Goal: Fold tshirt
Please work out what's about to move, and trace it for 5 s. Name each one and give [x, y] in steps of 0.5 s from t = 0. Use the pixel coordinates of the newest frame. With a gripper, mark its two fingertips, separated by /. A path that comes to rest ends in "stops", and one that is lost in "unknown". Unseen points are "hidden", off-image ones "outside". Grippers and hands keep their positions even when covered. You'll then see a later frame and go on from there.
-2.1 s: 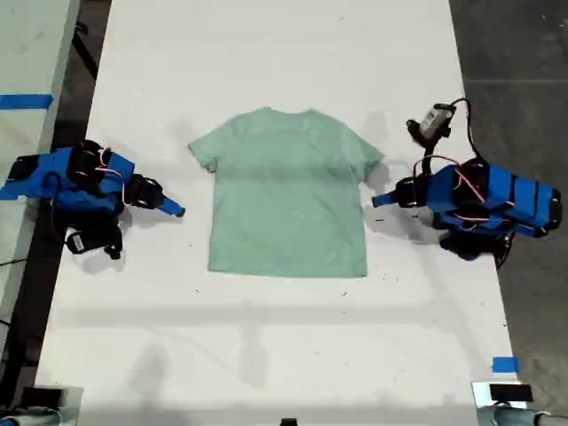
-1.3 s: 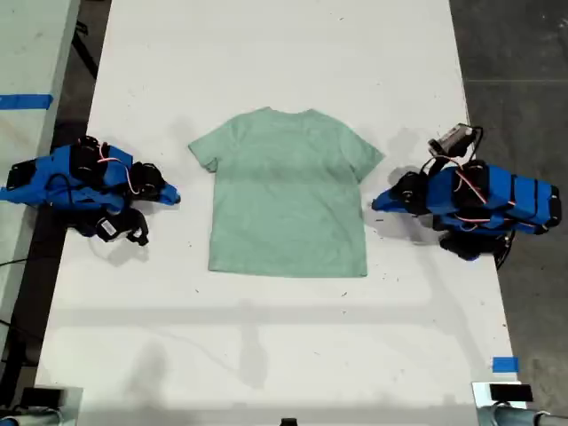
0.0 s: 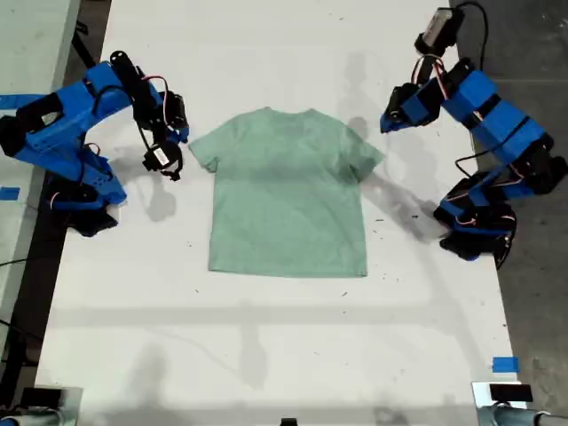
left gripper: [186, 139]/[182, 142] [189, 134]/[186, 137] [190, 136]/[186, 138] [190, 137]/[186, 139] [190, 137]/[186, 139] [190, 137]/[187, 140] [192, 138]/[187, 140] [195, 138]/[186, 140] [197, 138]/[186, 139] [228, 133]/[195, 137] [230, 146]/[207, 149]
right gripper: [382, 130]/[385, 132] [375, 119]/[389, 121] [354, 139]/[385, 144] [357, 152]/[379, 156] [368, 152]/[372, 154] [344, 140]/[347, 142] [327, 134]/[336, 136] [323, 137]/[346, 143] [319, 140]/[355, 149] [336, 146]/[372, 156] [337, 152]/[373, 161]

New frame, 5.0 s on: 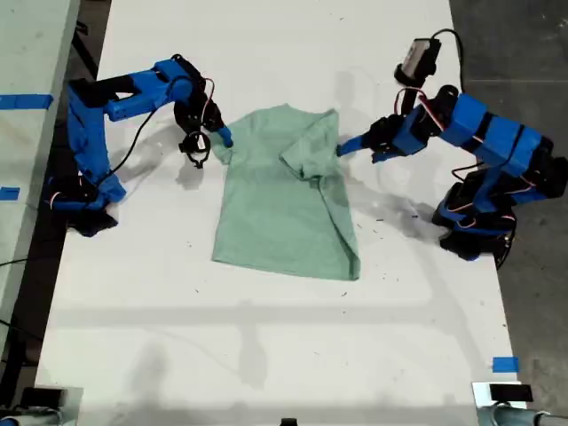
green t-shirt: [283, 193] [277, 189] [272, 186] [275, 189] [279, 192] [280, 193] [280, 193] [281, 193] [291, 195] [299, 198] [290, 195]
left gripper: [230, 146]/[207, 149] [224, 141]/[219, 144] [218, 122]/[214, 126] [260, 141]/[239, 143] [301, 159]/[264, 161] [259, 143]/[223, 140] [234, 179]/[198, 177] [234, 195]/[201, 192] stops
right gripper: [337, 152]/[373, 161] [343, 153]/[377, 162] [345, 154]/[380, 163] [346, 157]/[381, 166] [347, 160]/[382, 170] [343, 174]/[378, 180] [337, 204]/[370, 205] [332, 229]/[358, 227] [345, 232]/[357, 230] [348, 225]/[353, 224] [320, 224]/[324, 223]

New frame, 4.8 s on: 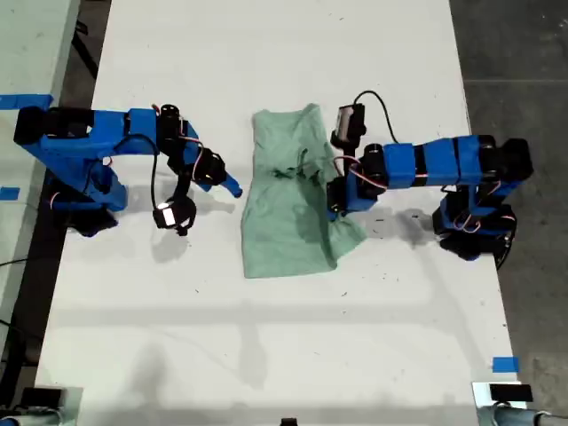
green t-shirt: [295, 196] [284, 193] [281, 193] [281, 193] [278, 193] [275, 193] [273, 192] [277, 188] stops
left gripper: [240, 195]/[206, 192] [236, 198]/[203, 194] [240, 198]/[208, 194] [242, 199]/[210, 195] [238, 208]/[217, 207] [233, 217]/[224, 218] [241, 212]/[237, 214] [277, 217]/[258, 219] [270, 217]/[245, 215] [236, 212]/[205, 208] [231, 216]/[197, 212]
right gripper: [330, 218]/[335, 218] [304, 232]/[308, 231] [271, 231]/[312, 231] [277, 217]/[320, 219] [286, 215]/[328, 218] [295, 213]/[336, 217] [304, 211]/[344, 215] [311, 207]/[351, 213] [318, 206]/[357, 213] [324, 209]/[363, 216] [311, 219]/[350, 223]

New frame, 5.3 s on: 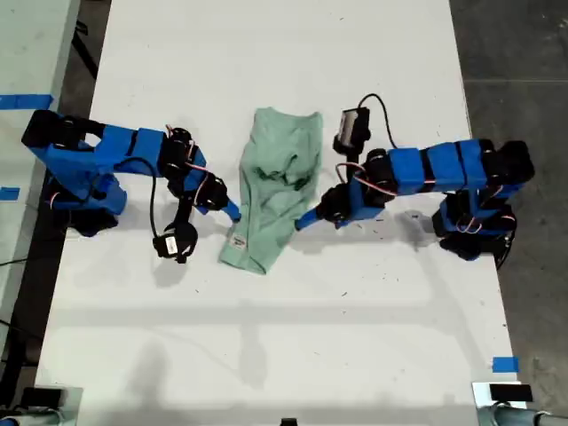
green t-shirt: [275, 186] [275, 186] [274, 185] [276, 187] [278, 190] [278, 194] [278, 194] [278, 194] [279, 196] [281, 198] [282, 200]
left gripper: [238, 219]/[205, 215] [249, 233]/[223, 233] [245, 232]/[234, 234] [249, 232]/[245, 234] [255, 235]/[251, 237] [257, 239]/[253, 241] [257, 239]/[253, 241] [257, 239]/[253, 241] [259, 240]/[255, 241] stops
right gripper: [296, 226]/[335, 227] [263, 248]/[300, 244] [274, 253]/[289, 251] [286, 254]/[291, 253] [294, 254]/[298, 253] [301, 254]/[305, 253] [271, 253]/[305, 246] [265, 253]/[301, 247] [275, 254]/[300, 249] [284, 254]/[299, 251] [294, 255]/[298, 254]

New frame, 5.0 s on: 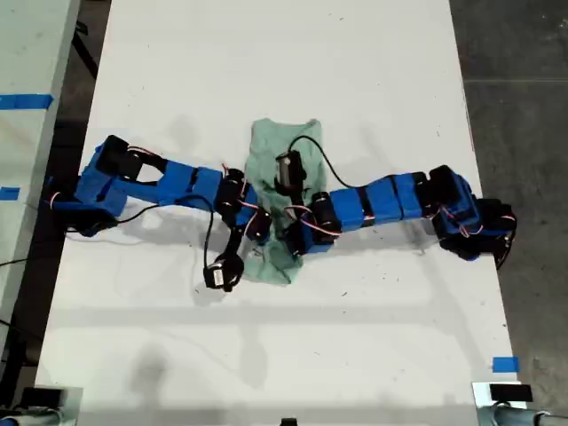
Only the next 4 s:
green t-shirt: [282, 200] [289, 190] [296, 180] [299, 157] [297, 152] stops
left gripper: [263, 241]/[258, 243] [268, 203]/[264, 205] [273, 164]/[269, 168] [277, 138]/[264, 141] [276, 121]/[241, 122] [229, 158]/[214, 161] [199, 183]/[195, 187] [192, 189]/[189, 194] [186, 196]/[183, 201]
right gripper: [294, 255]/[298, 254] [300, 216]/[304, 216] [306, 177]/[311, 178] [316, 153]/[329, 154] [315, 144]/[350, 146] [354, 176]/[369, 179] [377, 197]/[379, 201] [376, 201]/[378, 205] [375, 205]/[377, 209]

